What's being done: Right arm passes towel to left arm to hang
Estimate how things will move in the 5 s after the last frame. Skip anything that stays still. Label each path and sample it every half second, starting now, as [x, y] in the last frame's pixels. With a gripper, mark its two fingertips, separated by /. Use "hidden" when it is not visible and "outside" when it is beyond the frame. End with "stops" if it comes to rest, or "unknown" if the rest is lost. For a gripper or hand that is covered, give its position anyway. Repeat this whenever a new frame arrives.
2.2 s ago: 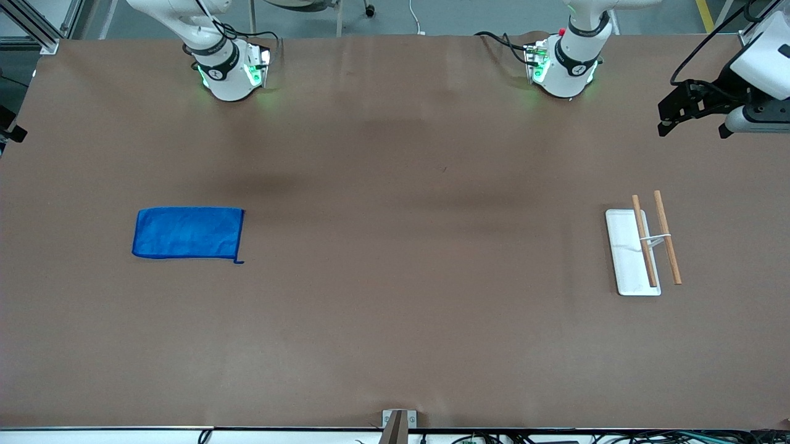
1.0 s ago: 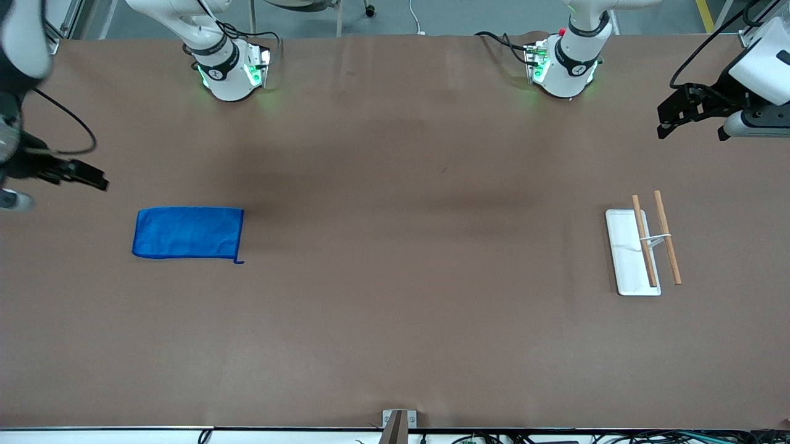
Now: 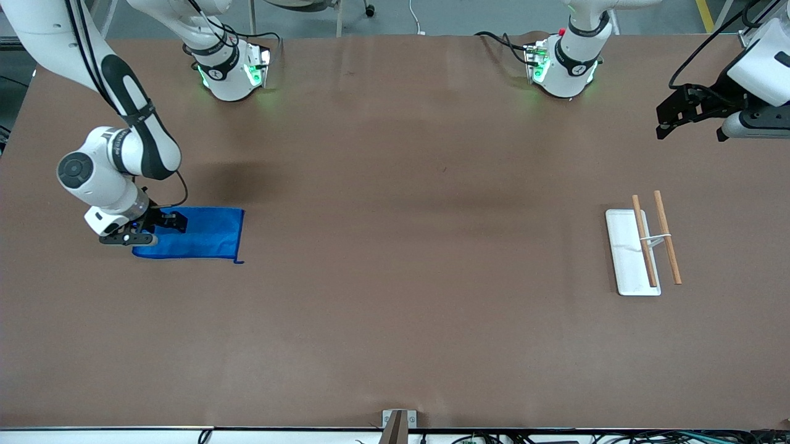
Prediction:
blue towel: [189, 233] [189, 233] [191, 231] [151, 221] [199, 204] [284, 187] [369, 170] [399, 158] [422, 147] [431, 144] [432, 146]
robot's left gripper: [660, 135]/[715, 138] [659, 135]/[714, 138] [659, 136]/[714, 138] [640, 132]/[690, 139] [594, 141]/[624, 158] [541, 184]/[549, 204] [486, 176]/[481, 191] [458, 170]/[448, 180] [442, 160]/[428, 169] [458, 158]/[438, 167] [464, 150]/[441, 159]
robot's right gripper: [152, 229]/[181, 229] [166, 232]/[181, 232] [172, 229]/[173, 229] [135, 215]/[136, 215] [197, 204]/[198, 204] [285, 180]/[285, 179] [367, 156]/[367, 156] [410, 141]/[411, 141] [430, 135]/[430, 135] stops

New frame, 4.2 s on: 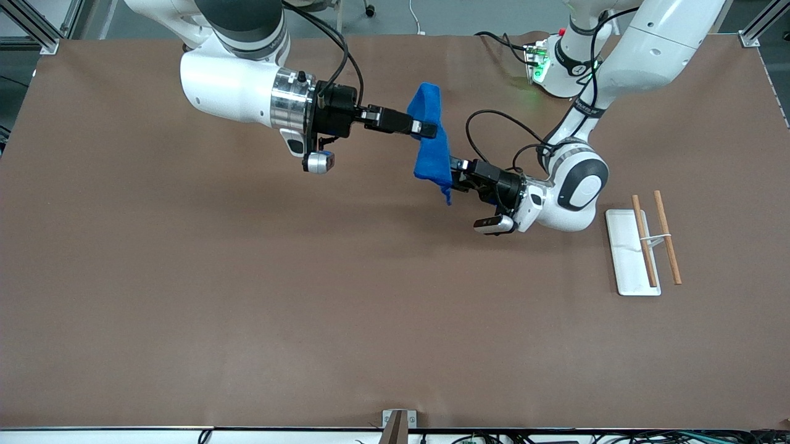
blue towel: [431, 143] [431, 145] [432, 147] [434, 149] [448, 159] [498, 178] [545, 197] [576, 206] [619, 215] [645, 228] [660, 235]
robot's left gripper: [444, 160]/[428, 169] [466, 155]/[443, 164] [463, 150]/[440, 159] [454, 152]/[442, 157] [466, 164]/[465, 164] [514, 163]/[513, 163] [557, 172]/[557, 172] [600, 194]/[601, 194] [638, 206]/[639, 206] [661, 219]/[663, 220] [692, 223]/[694, 223]
robot's right gripper: [436, 131]/[436, 131] [436, 133]/[436, 133] [435, 137]/[435, 137] [435, 137]/[435, 137] [435, 137]/[435, 137] [407, 157]/[418, 154] [273, 201]/[304, 199] [113, 212]/[149, 223] [6, 144]/[53, 155] outside/[25, 139] outside/[28, 143]

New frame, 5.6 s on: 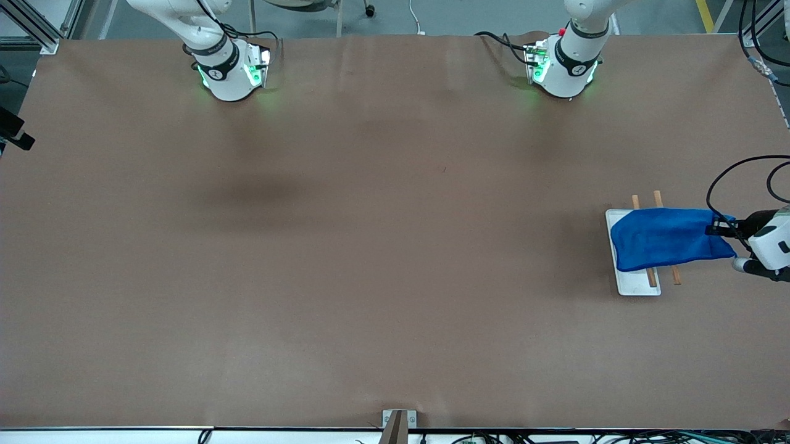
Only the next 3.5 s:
blue towel: [669, 237] [658, 237] [646, 238] stops
robot's left gripper: [707, 231]/[708, 231] [704, 231]/[713, 233] [711, 234]/[748, 239] [703, 209]/[749, 206] [696, 173]/[750, 171] [680, 155]/[739, 156] [663, 139]/[720, 141] [650, 119]/[705, 121]

